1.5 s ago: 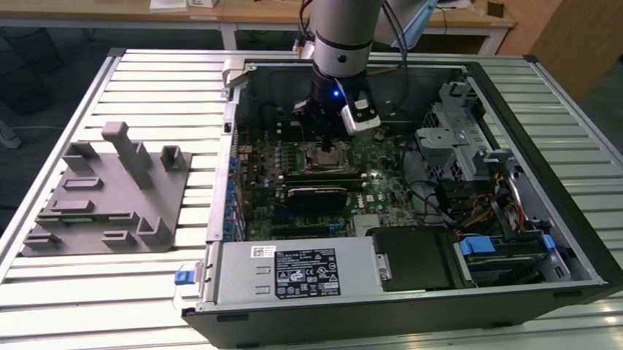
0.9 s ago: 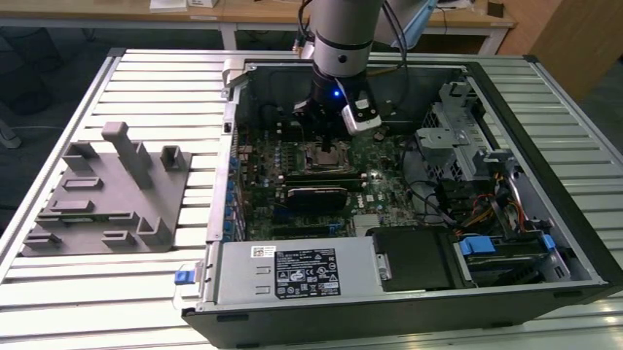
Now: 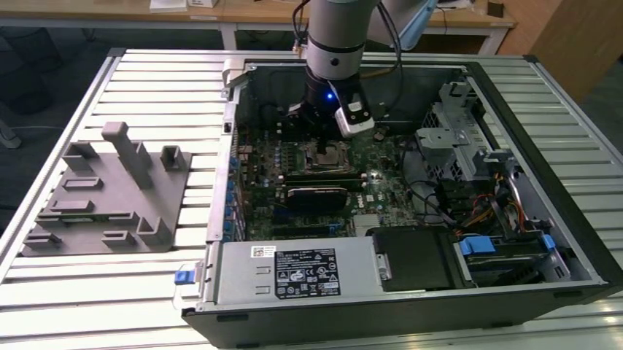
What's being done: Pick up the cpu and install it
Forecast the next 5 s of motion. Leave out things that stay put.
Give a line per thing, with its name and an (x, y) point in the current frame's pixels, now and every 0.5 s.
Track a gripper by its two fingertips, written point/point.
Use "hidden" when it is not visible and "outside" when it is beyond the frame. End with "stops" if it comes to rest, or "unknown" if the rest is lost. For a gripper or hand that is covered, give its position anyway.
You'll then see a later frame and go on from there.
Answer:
gripper: (321, 151)/(320, 151) (317, 152)/(317, 152) (314, 154)/(314, 154) (312, 156)/(312, 156) (310, 157)/(310, 157) (310, 157)/(309, 157) (310, 157)/(309, 157) (310, 157)/(309, 157) (310, 155)/(309, 155) (310, 151)/(310, 151) (310, 149)/(310, 149)

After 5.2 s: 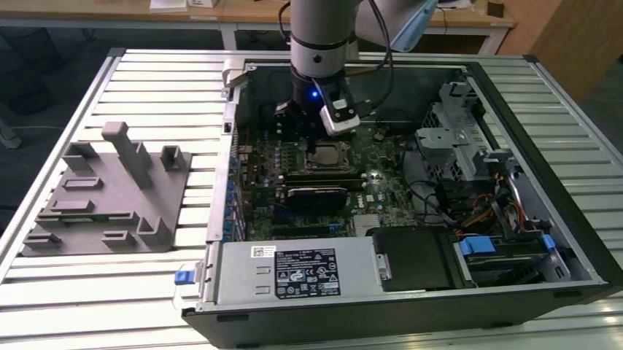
gripper: (311, 149)/(311, 149) (319, 149)/(319, 149) (326, 149)/(326, 149) (327, 149)/(327, 149) (327, 147)/(327, 147) stops

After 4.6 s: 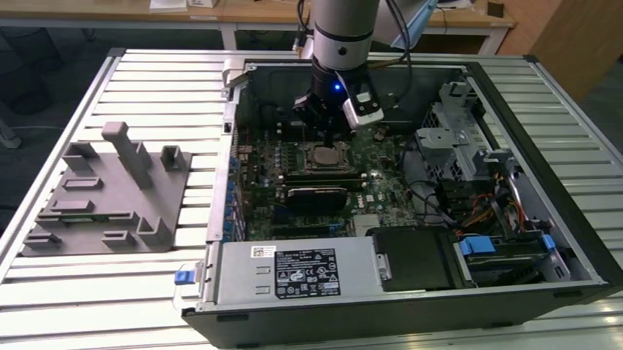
gripper: (327, 144)/(327, 144) (327, 144)/(327, 144) (328, 141)/(327, 141) (328, 138)/(328, 137) (328, 137)/(328, 137) (328, 137)/(327, 137) (321, 137)/(321, 137) (311, 137)/(311, 137) (301, 137)/(301, 137) (296, 135)/(296, 135) (294, 128)/(294, 128)

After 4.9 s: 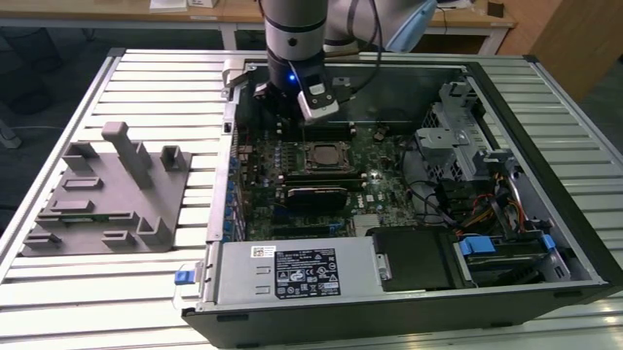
metal CPU socket lever: (303, 132) (304, 132) (304, 132) (305, 131) (309, 132) (314, 134) (319, 136) stops
gripper: (294, 130)/(294, 130) (293, 123)/(293, 123) (293, 121)/(293, 121) (298, 121)/(297, 121) (306, 121)/(305, 121) (312, 121)/(311, 121) (313, 121)/(313, 121) (317, 123)/(316, 123) (319, 125)/(318, 125) (320, 127)/(320, 127) (323, 128)/(323, 128)

